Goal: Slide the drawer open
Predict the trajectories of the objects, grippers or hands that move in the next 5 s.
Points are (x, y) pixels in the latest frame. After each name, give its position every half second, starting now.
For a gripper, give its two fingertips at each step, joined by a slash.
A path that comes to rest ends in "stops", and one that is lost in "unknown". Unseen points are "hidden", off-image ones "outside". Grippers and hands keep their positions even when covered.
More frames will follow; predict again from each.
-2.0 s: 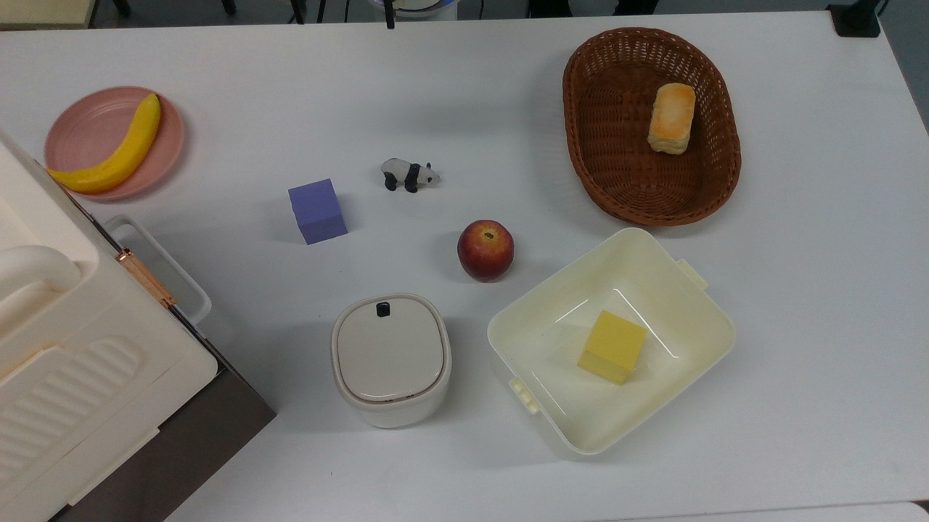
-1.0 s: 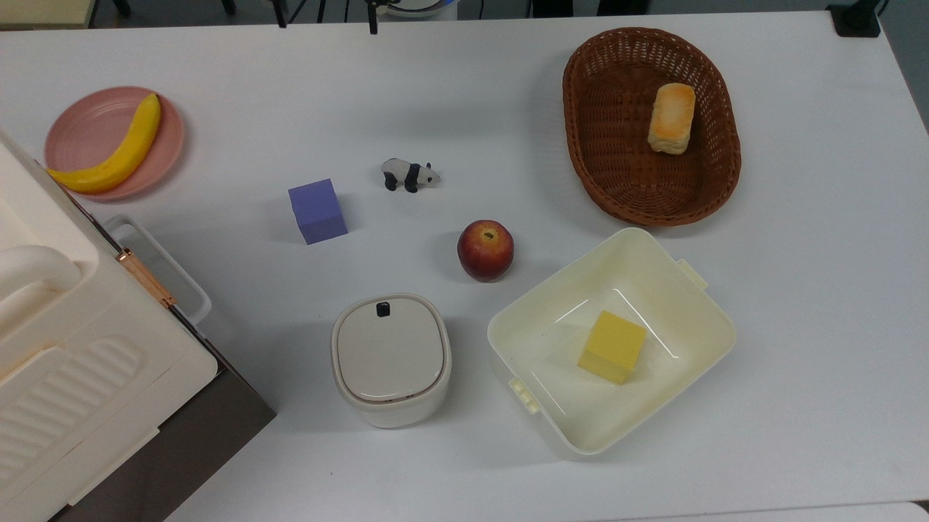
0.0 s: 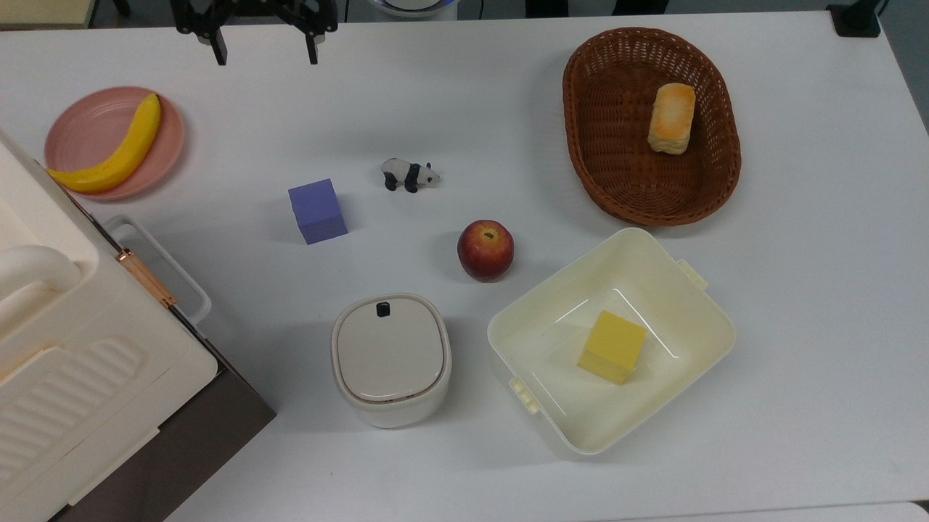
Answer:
gripper: (227, 60)/(310, 59) (200, 73)/(280, 54) (161, 150)/(239, 128) (141, 178)/(220, 156) (141, 204)/(219, 181) (144, 232)/(221, 210) (141, 249)/(217, 226) (142, 250)/(217, 227) (149, 256)/(222, 232) stops

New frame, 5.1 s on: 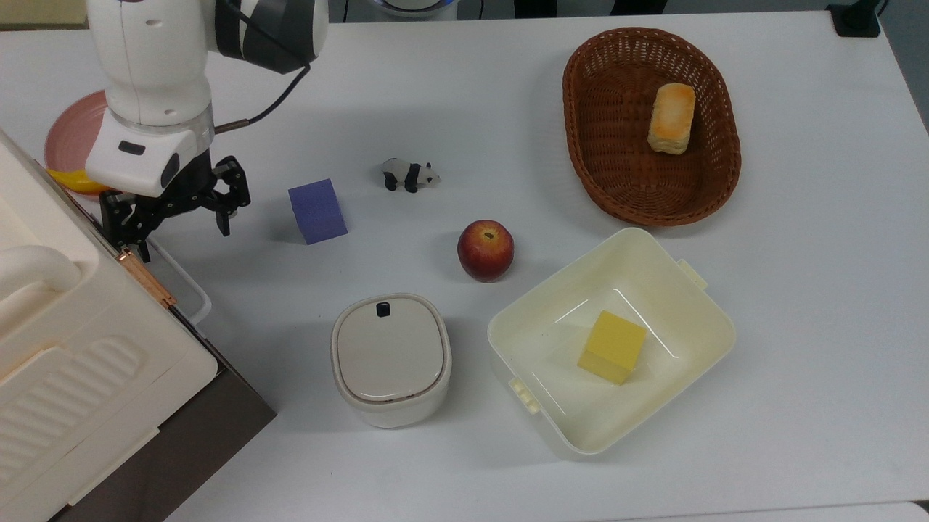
gripper: (148, 256)/(221, 233) (148, 256)/(220, 234) (150, 256)/(220, 235) (146, 255)/(216, 239) (148, 259)/(213, 243) (158, 259)/(201, 249) (163, 258)/(195, 251) (164, 258)/(192, 251) (166, 258)/(189, 252) stops

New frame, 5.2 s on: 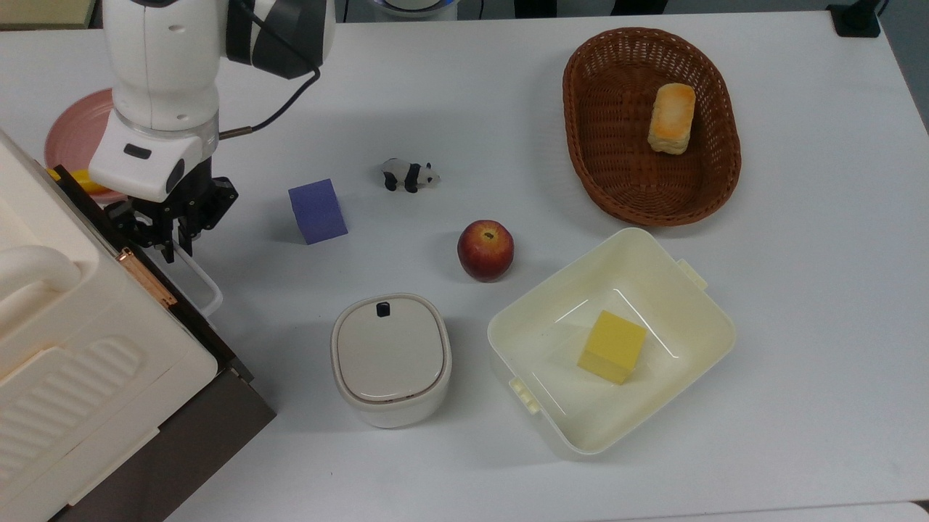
wooden drawer with white handle: (109, 303) (119, 296) (128, 288) (142, 277) (155, 268) (160, 265) stops
gripper: (170, 257)/(184, 253) (173, 255)/(186, 252) (191, 244)/(204, 240) (206, 236)/(218, 232) (222, 223)/(234, 219) (228, 217)/(241, 213) (235, 214)/(247, 210) (236, 214)/(247, 210) (299, 168)/(326, 154) (330, 134)/(400, 121) (289, 77)/(367, 87)

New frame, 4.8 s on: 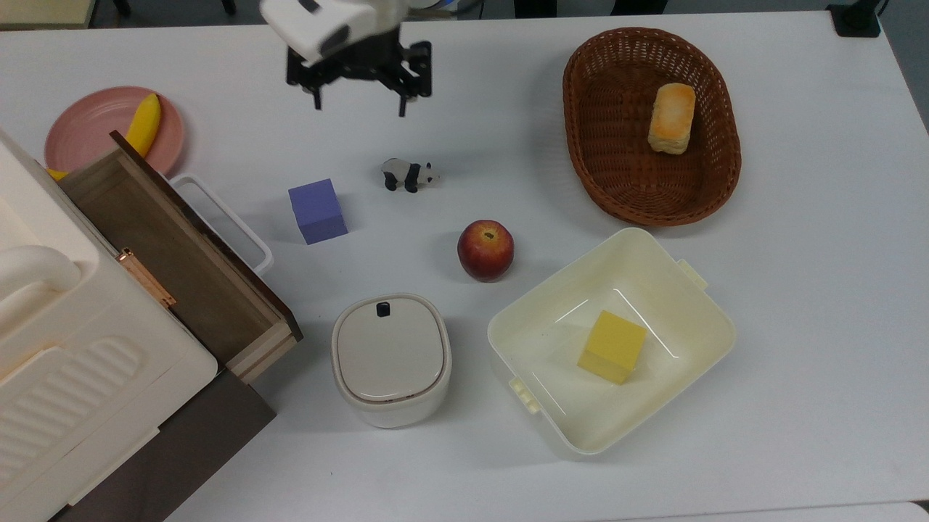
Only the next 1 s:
gripper: (321, 104)/(397, 110) (293, 62)/(371, 74) (303, 60)/(381, 74)

